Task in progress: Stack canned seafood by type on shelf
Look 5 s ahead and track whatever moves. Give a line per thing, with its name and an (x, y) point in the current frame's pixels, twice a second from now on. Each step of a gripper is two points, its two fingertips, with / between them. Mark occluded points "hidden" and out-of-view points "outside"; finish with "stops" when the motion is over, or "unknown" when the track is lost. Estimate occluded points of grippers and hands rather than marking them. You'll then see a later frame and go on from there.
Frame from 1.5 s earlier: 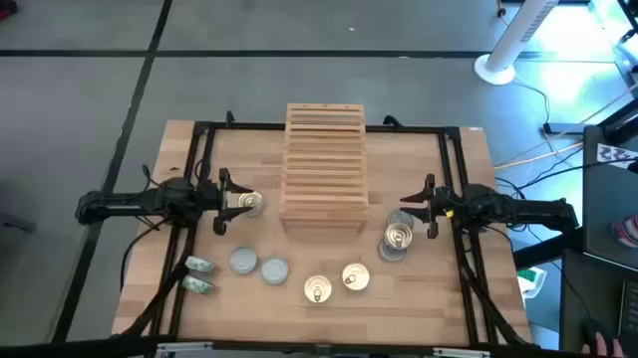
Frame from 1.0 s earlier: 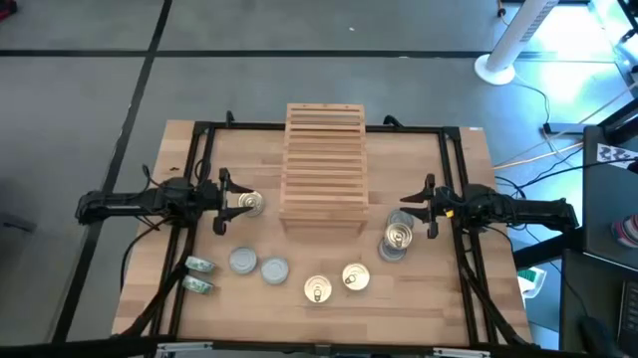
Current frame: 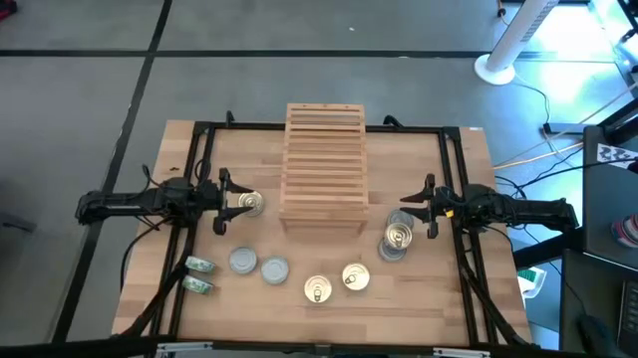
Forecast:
robot's left gripper: (254, 194)/(253, 209) (254, 194)/(253, 209) (254, 194)/(253, 209) (255, 194)/(253, 209) (249, 194)/(248, 207) (253, 211)/(250, 225) (228, 240)/(228, 254) (212, 253)/(212, 267) (202, 261)/(200, 276) stops
robot's right gripper: (400, 208)/(399, 201) (400, 208)/(400, 200) (400, 207)/(400, 199) (400, 203)/(400, 196) (400, 200)/(401, 188) stops

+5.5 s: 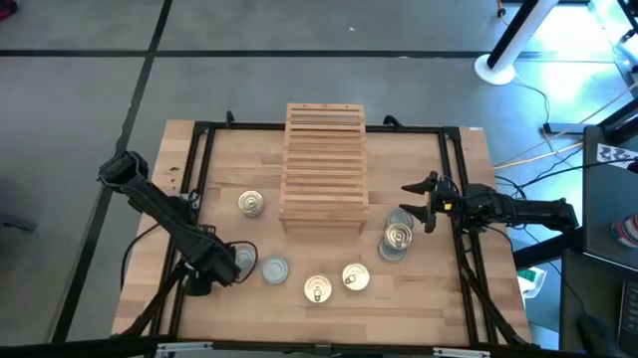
green-labelled can with grey lid: hidden hidden hidden hidden hidden hidden hidden hidden (303, 148) (311, 143) (319, 138)
robot's left gripper: (201, 257)/(199, 273) (198, 259)/(195, 275) (201, 257)/(199, 272) (201, 258)/(199, 268) (197, 251)/(196, 260) (213, 234)/(213, 244) (235, 219)/(236, 229) (259, 182)/(260, 192) (293, 150)/(292, 158) (313, 126)/(311, 134) (318, 131)/(315, 139)

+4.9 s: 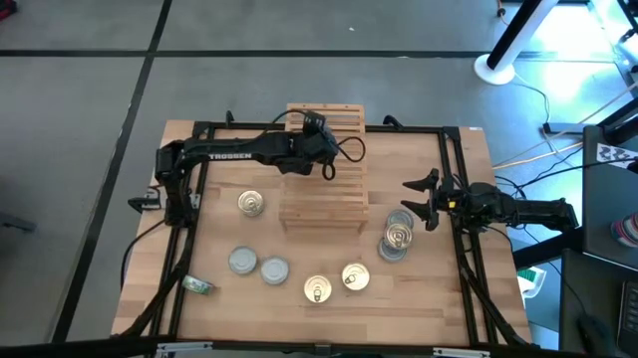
robot's left gripper: (318, 130)/(315, 139) (319, 130)/(315, 143) (322, 134)/(318, 151) (317, 141)/(311, 156) (308, 152)/(304, 169) (272, 207)/(272, 226) (237, 265)/(236, 286) (212, 279)/(209, 301) (209, 285)/(204, 306) (202, 276)/(197, 295) (200, 279)/(195, 299)

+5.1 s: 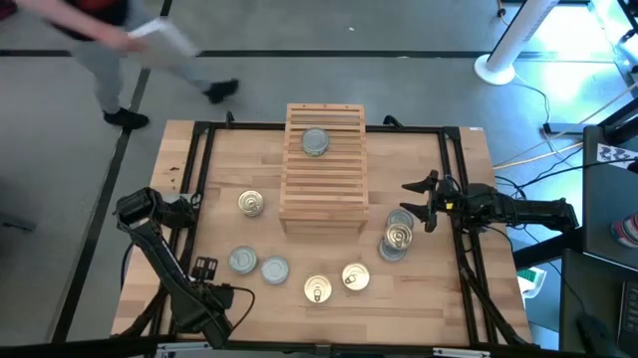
green-labelled can with grey lid: hidden hidden hidden (193, 273) hidden hidden (309, 174) (314, 138) stops
robot's left gripper: (200, 279)/(195, 299) (200, 272)/(195, 291) (203, 285)/(201, 294) (202, 272)/(200, 281) (247, 257)/(246, 267) (282, 234)/(281, 244) (309, 170)/(308, 180) (308, 133)/(308, 143) (316, 136)/(313, 145) (317, 139)/(312, 148) (315, 133)/(310, 147)

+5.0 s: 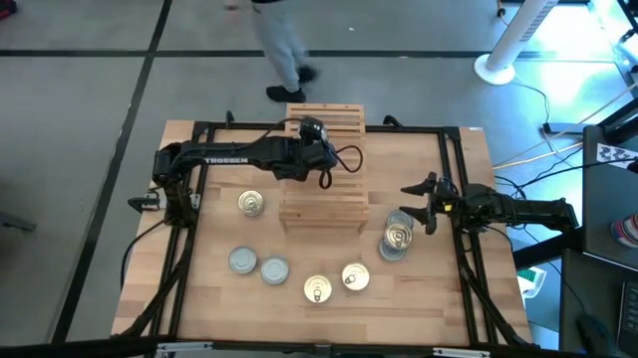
robot's left gripper: (315, 133)/(310, 147) (316, 134)/(310, 147) (320, 135)/(314, 149) (316, 136)/(310, 151) (316, 135)/(311, 151) (312, 139)/(307, 155) (310, 135)/(305, 151) (314, 135)/(310, 151) (315, 135)/(311, 151) (319, 151)/(315, 168) (323, 189)/(320, 207)

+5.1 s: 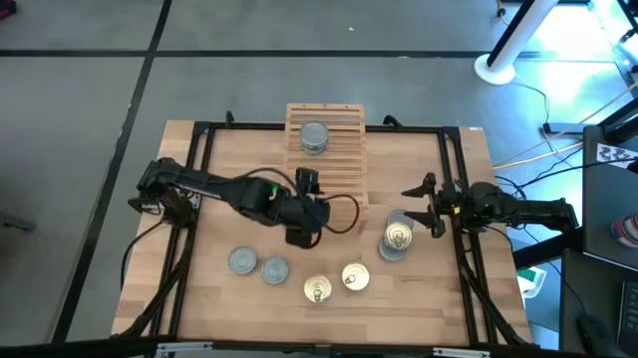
robot's left gripper: (323, 195)/(321, 214) (338, 221)/(337, 241) (339, 228)/(338, 247) (351, 250)/(346, 268) (363, 242)/(357, 259) (348, 263)/(339, 279) (317, 274)/(307, 289) (311, 285)/(299, 298) (311, 285)/(299, 297) (310, 283)/(299, 296) (311, 289)/(300, 303)
robot's right gripper: (404, 213)/(401, 194) (414, 216)/(411, 193) (410, 208)/(409, 184) (396, 229)/(388, 207) (401, 230)/(396, 208) (378, 243)/(373, 221) (363, 271)/(355, 250) (348, 286)/(339, 268) (352, 293)/(341, 276) (352, 292)/(341, 276) (354, 297)/(342, 281)

